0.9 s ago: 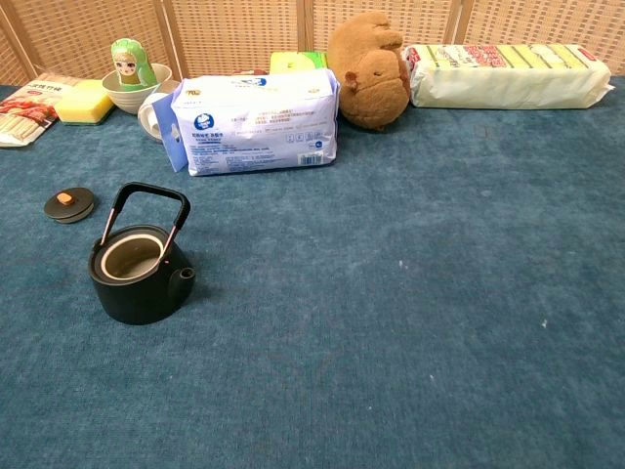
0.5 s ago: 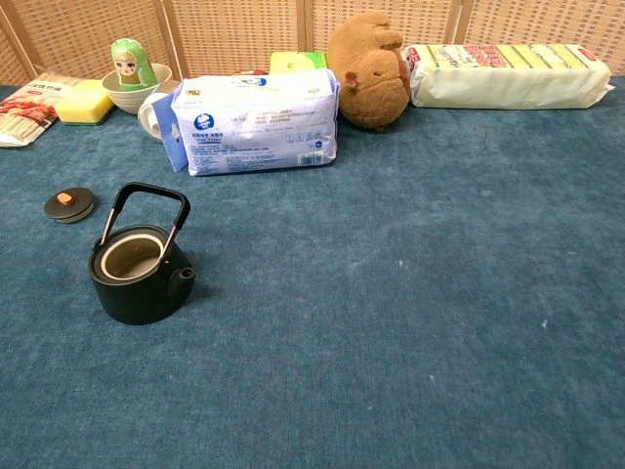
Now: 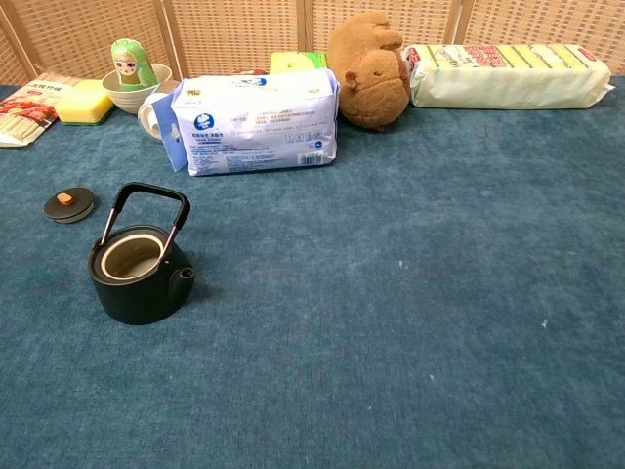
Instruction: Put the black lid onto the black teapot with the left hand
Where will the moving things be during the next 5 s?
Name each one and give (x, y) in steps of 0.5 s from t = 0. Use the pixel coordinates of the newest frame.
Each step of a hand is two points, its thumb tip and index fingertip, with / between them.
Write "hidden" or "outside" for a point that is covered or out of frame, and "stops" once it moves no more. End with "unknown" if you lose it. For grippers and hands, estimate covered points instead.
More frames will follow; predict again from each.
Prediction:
black lid with orange knob: (69, 205) (69, 205) (69, 205) (69, 205) (69, 205) (69, 205) (69, 205) (69, 205) (65, 200) (56, 181) (78, 173)
left robot hand: outside outside (32, 206)/(77, 158) (40, 213)/(84, 167) (45, 219)/(89, 174) (48, 223)/(93, 178) (51, 228)/(95, 185) (54, 227)/(94, 193) (51, 218)/(92, 190) (42, 200)/(84, 169) (59, 195)/(110, 161)

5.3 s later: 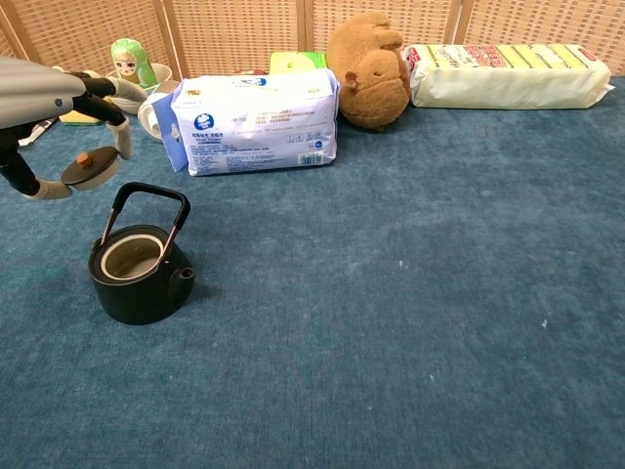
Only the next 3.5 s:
black lid with orange knob: (91, 168) (105, 199) (115, 229) (121, 239) (125, 243) (126, 252) (130, 256) (130, 256)
left robot hand: (68, 191)/(125, 156) (79, 222)/(144, 189) (87, 250)/(153, 220) (93, 259)/(158, 232) (95, 264)/(160, 234) (89, 267)/(157, 227) (84, 242)/(162, 173) (75, 216)/(169, 106)

